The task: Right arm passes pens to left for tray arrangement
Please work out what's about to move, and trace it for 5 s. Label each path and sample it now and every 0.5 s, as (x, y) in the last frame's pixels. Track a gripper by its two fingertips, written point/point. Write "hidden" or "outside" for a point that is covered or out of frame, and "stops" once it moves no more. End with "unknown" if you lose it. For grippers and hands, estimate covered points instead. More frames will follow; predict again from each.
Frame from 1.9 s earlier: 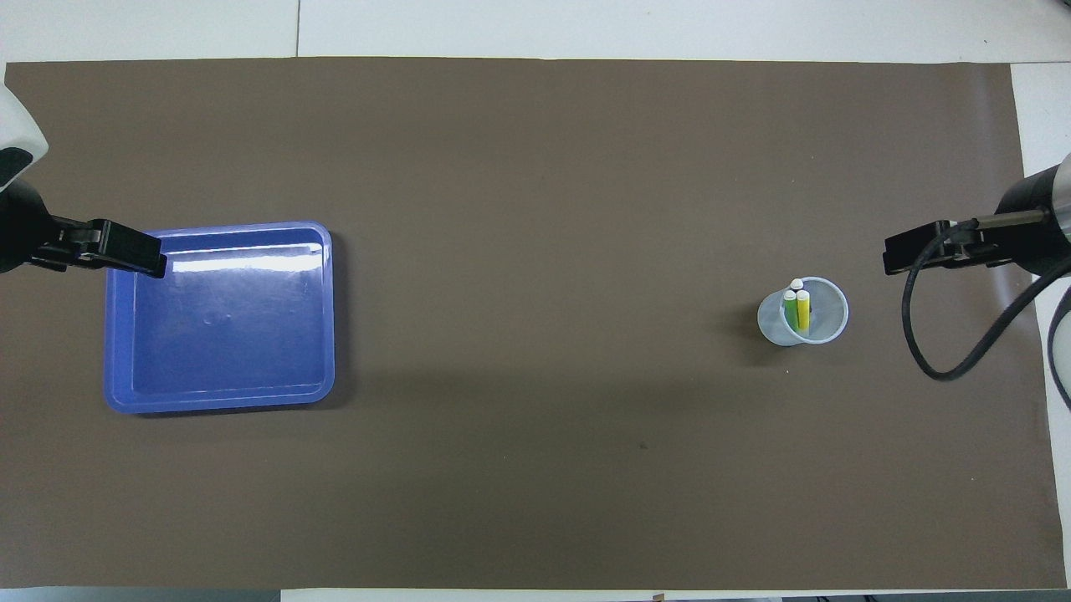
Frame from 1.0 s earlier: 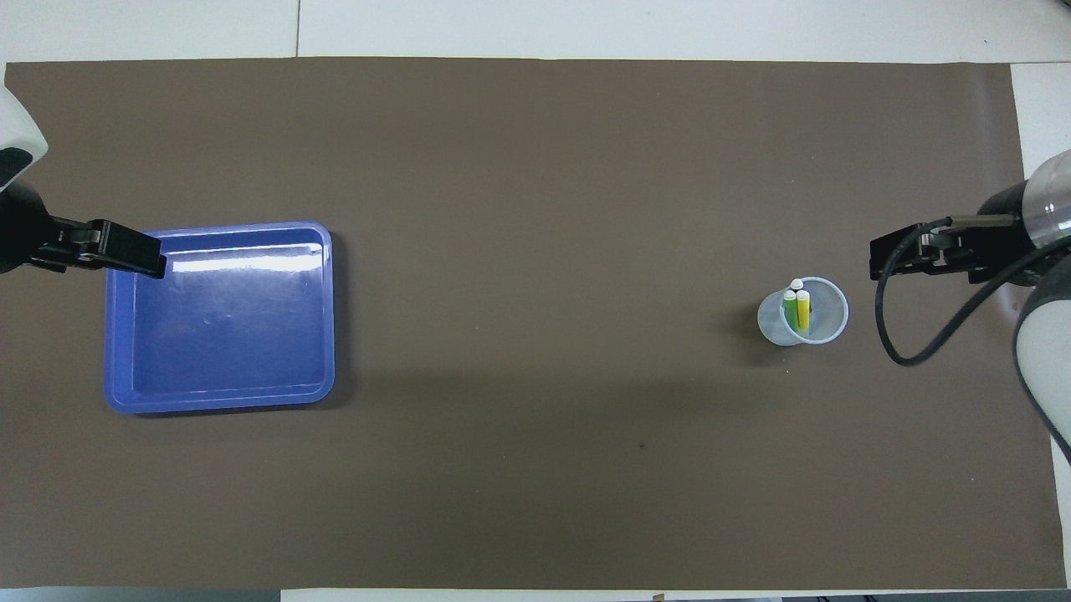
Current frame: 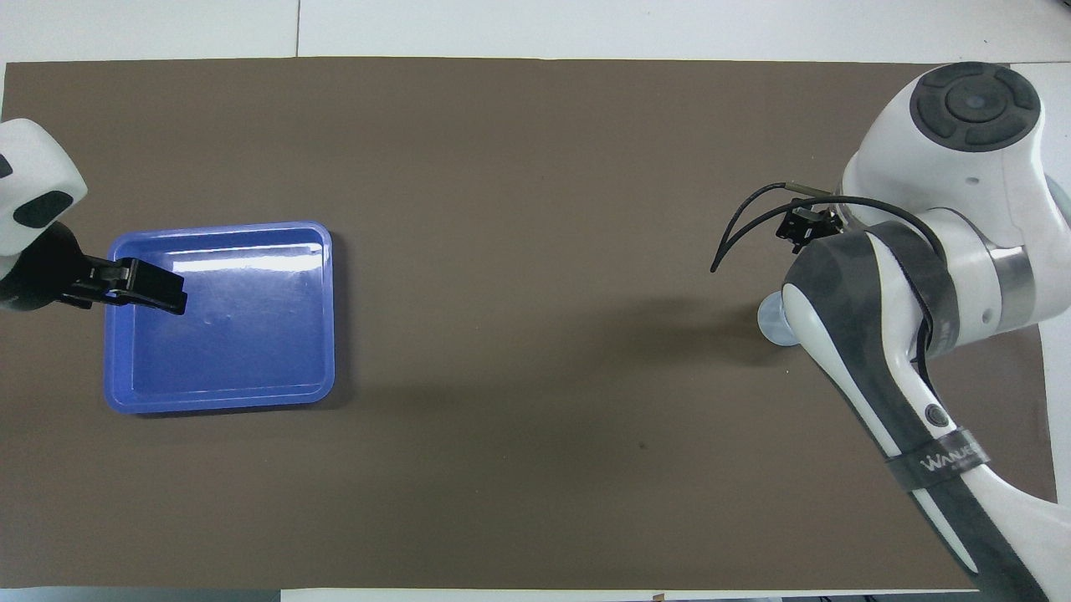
robot's left gripper: (182, 306)/(95, 302) (249, 286)/(183, 318) (258, 270)/(210, 321) (238, 293)/(231, 302) (243, 286)/(225, 307) (249, 268)/(203, 323) (241, 291)/(230, 303) (242, 288)/(228, 305) (250, 268)/(204, 323) stops
robot's right gripper: (863, 275)/(798, 249) (812, 309)/(765, 270) (801, 322)/(769, 291) (803, 317)/(775, 289) (802, 314)/(780, 289) (797, 307)/(789, 297) (802, 314)/(783, 293) (797, 317)/(777, 295) (796, 318)/(776, 299) (801, 326)/(772, 306) (803, 340)/(769, 327)

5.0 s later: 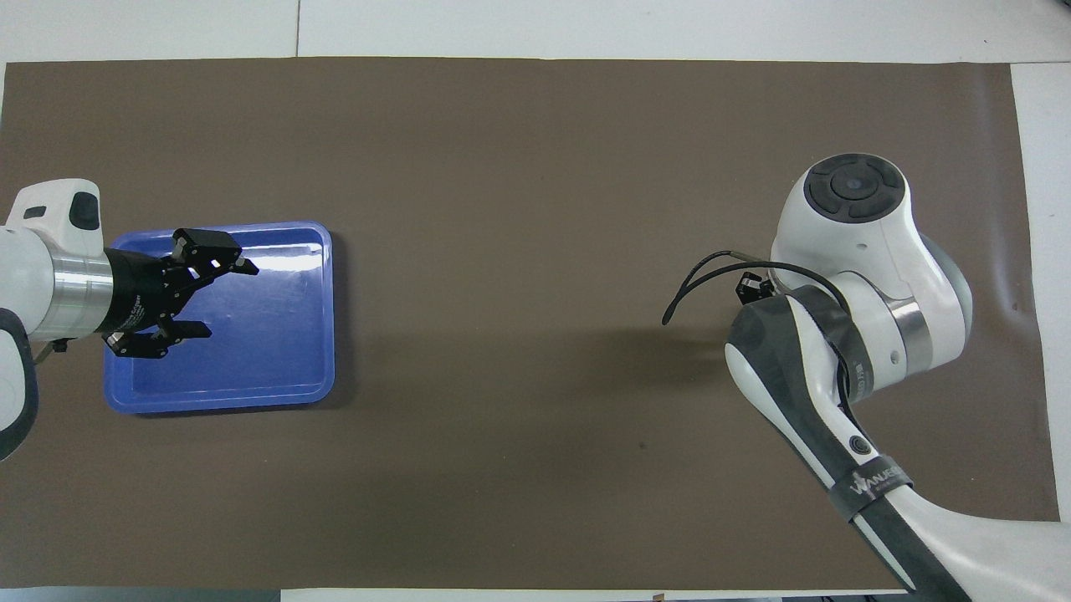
green pen: hidden hidden hidden hidden hidden hidden hidden hidden (740, 294) (675, 289) (548, 288)
robot's left gripper: (249, 267)/(206, 325) (248, 282)/(228, 311) (241, 296)/(240, 297) (247, 284)/(232, 307) (251, 264)/(212, 324) (247, 284)/(233, 304) (241, 293)/(240, 296) (249, 279)/(229, 310) (254, 267)/(218, 321) (287, 259)/(247, 321) (305, 244)/(273, 323)
robot's right gripper: (803, 340)/(769, 327) (812, 340)/(780, 330) (802, 337)/(790, 333) (802, 331)/(782, 325) (805, 329)/(784, 324) (807, 327)/(788, 323) (807, 320)/(793, 317) (826, 307)/(812, 303) (816, 310)/(802, 302) (709, 304)/(700, 290) (558, 307)/(553, 289)

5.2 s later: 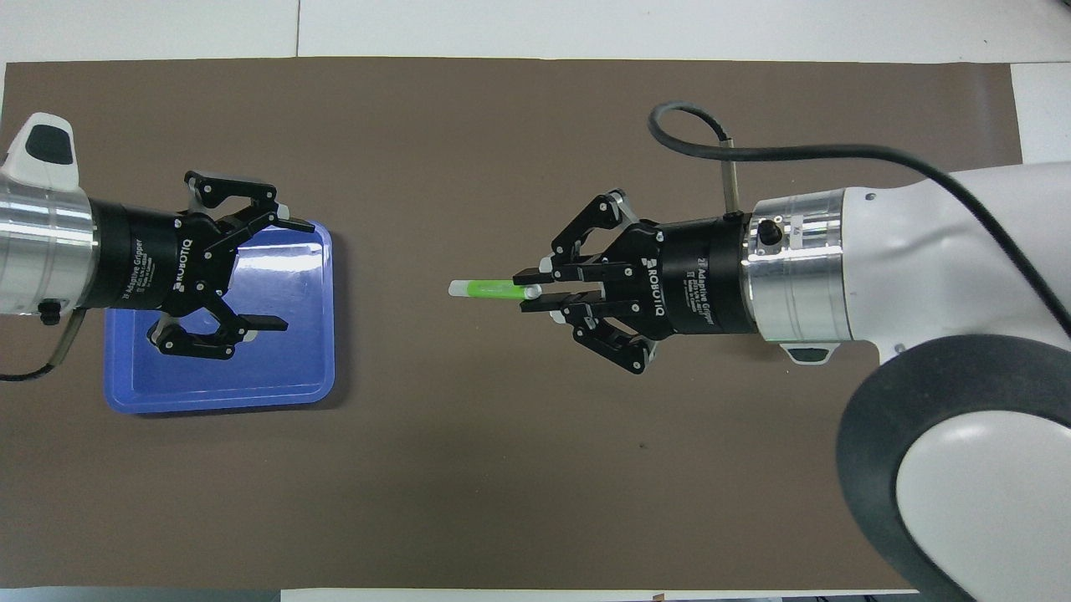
green pen: (495, 289) (445, 284) (409, 296) (397, 302) (395, 302) (395, 301) (397, 299) (396, 301) (392, 300) (373, 300) (338, 304)
robot's left gripper: (306, 231)/(280, 319) (321, 203)/(318, 305) (354, 212)/(356, 313) (387, 233)/(386, 329) (394, 250)/(394, 317) (395, 259)/(395, 312) (399, 292)/(398, 311) (396, 293)/(395, 312) (392, 292)/(392, 311) (368, 282)/(367, 301) (298, 298)/(292, 313)
robot's right gripper: (531, 304)/(526, 284) (465, 291)/(461, 270) (436, 307)/(431, 285) (426, 311)/(421, 290) (426, 311)/(421, 290) (425, 309)/(421, 288) (426, 307)/(421, 285) (423, 309)/(419, 288) (436, 338)/(418, 272) (524, 354)/(474, 271) (675, 321)/(607, 269)

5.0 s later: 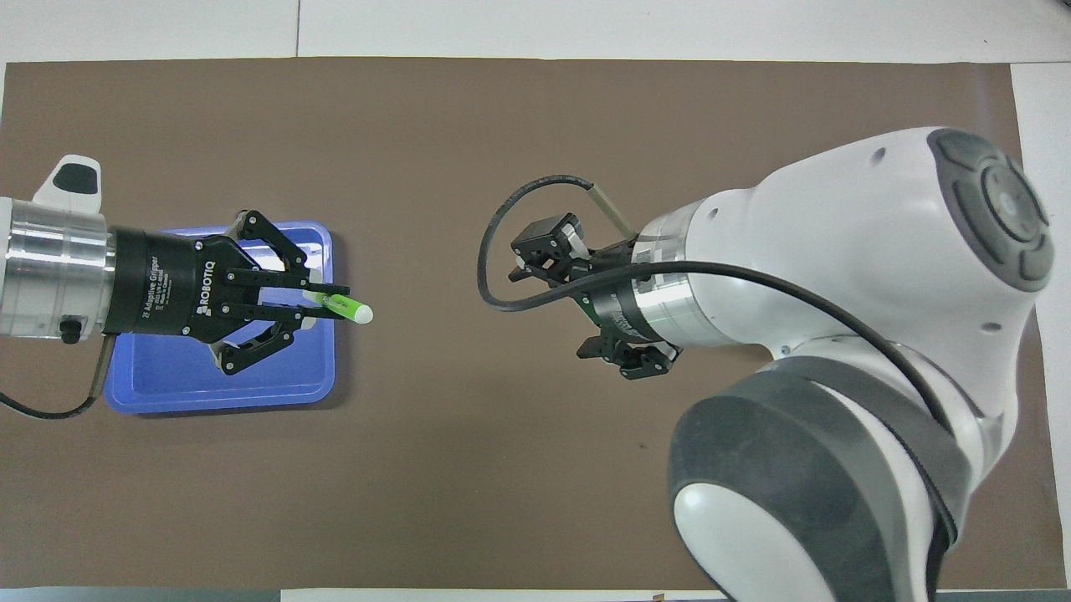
green pen: (340, 304) (299, 290) (258, 276) (248, 274) (258, 289) (261, 298) (273, 301) stops
yellow pen: hidden hidden hidden (798, 306) (798, 306) (789, 299) (804, 288) (775, 289) (656, 299) (564, 288) (472, 277)
purple pen: hidden hidden hidden hidden hidden (805, 289) (804, 284) (778, 278) (778, 278) hidden hidden
translucent plastic cup: hidden hidden hidden (805, 306) (805, 306) (783, 291) (782, 286) (782, 286) (782, 286) hidden hidden
robot's left gripper: (301, 297)/(296, 313) (232, 304)/(221, 311) (229, 260)/(216, 262) (258, 263)/(247, 264) (266, 280)/(255, 282) (270, 290)/(259, 292) (288, 287)/(234, 295) (283, 275)/(224, 287) (266, 236)/(205, 266) (277, 204)/(233, 274) (317, 204)/(289, 293)
robot's right gripper: (668, 322)/(600, 268) (791, 322)/(717, 297) (827, 313)/(758, 304) (826, 318)/(767, 315) (816, 316)/(773, 315) (804, 316)/(790, 315) (834, 307)/(819, 306) (767, 315)/(752, 312) (599, 316)/(587, 305) (497, 333)/(489, 317) (428, 298)/(421, 280)

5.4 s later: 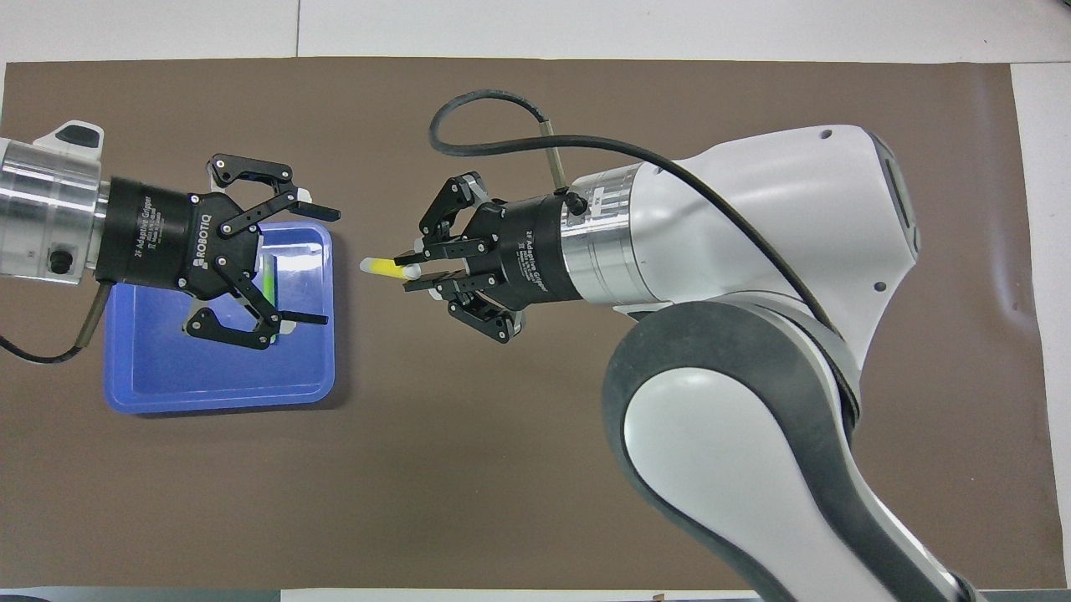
yellow pen: (390, 268) (372, 275) (365, 276) (363, 276) (361, 276) (359, 278) (355, 285) (355, 286) (340, 282) (294, 286) (210, 309)
robot's left gripper: (334, 218)/(322, 314) (373, 232)/(372, 322) (372, 234)/(373, 308) (376, 243)/(377, 300) (374, 249)/(374, 306) (374, 263)/(374, 300) (372, 275)/(371, 294) (372, 276)/(371, 294) (365, 274)/(364, 293) (312, 270)/(310, 288) (221, 290)/(213, 304)
robot's right gripper: (412, 282)/(405, 263) (396, 288)/(390, 269) (387, 289)/(380, 270) (384, 291)/(377, 271) (382, 291)/(375, 271) (382, 291)/(375, 272) (380, 295)/(373, 275) (379, 295)/(372, 276) (400, 320)/(372, 246) (462, 333)/(413, 260) (604, 296)/(542, 246)

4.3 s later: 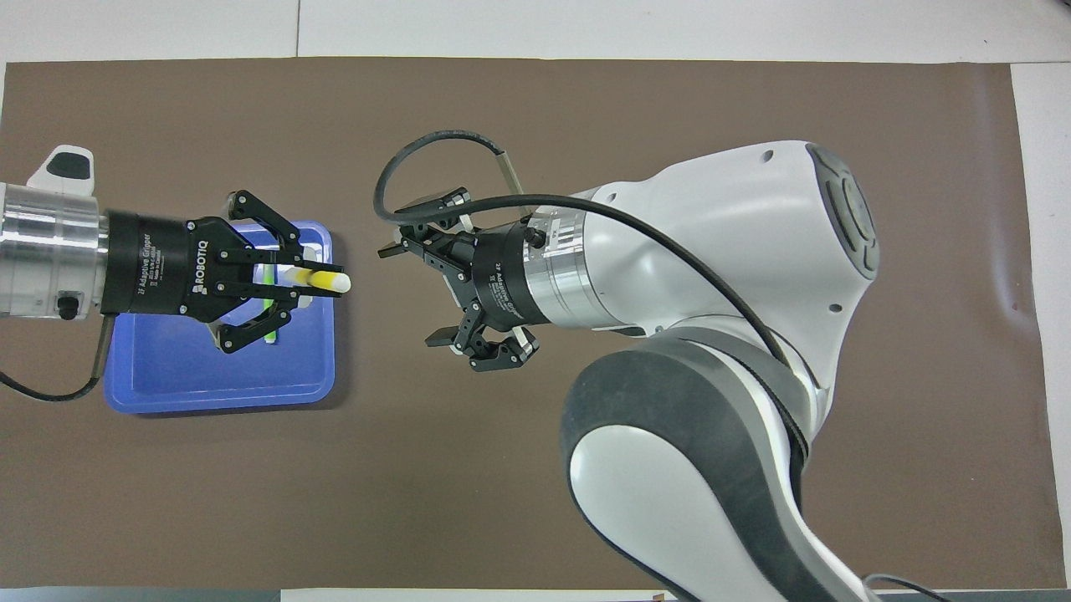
yellow pen: (321, 279) (250, 298) (158, 321) (140, 306) (171, 301) (193, 304) (209, 315) (216, 321) stops
purple pen: hidden hidden hidden (778, 281) (778, 281) (778, 281) (780, 279) (797, 267) (785, 258) (628, 257) (482, 267)
robot's left gripper: (341, 269)/(339, 287) (262, 280)/(257, 296) (168, 306)/(157, 316) (155, 299)/(142, 304) (191, 294)/(179, 297) (209, 304)/(198, 306) (217, 316)/(204, 319) (233, 311)/(176, 322) (213, 295)/(152, 307) (189, 256)/(127, 287) (201, 220)/(159, 296)
robot's right gripper: (429, 333)/(389, 252) (542, 308)/(483, 247) (696, 289)/(629, 258) (810, 265)/(741, 266) (813, 253)/(752, 263) (803, 254)/(753, 265) (783, 257)/(771, 260) (811, 235)/(798, 238) (814, 224)/(799, 224) (659, 235)/(648, 225) (511, 243)/(505, 227)

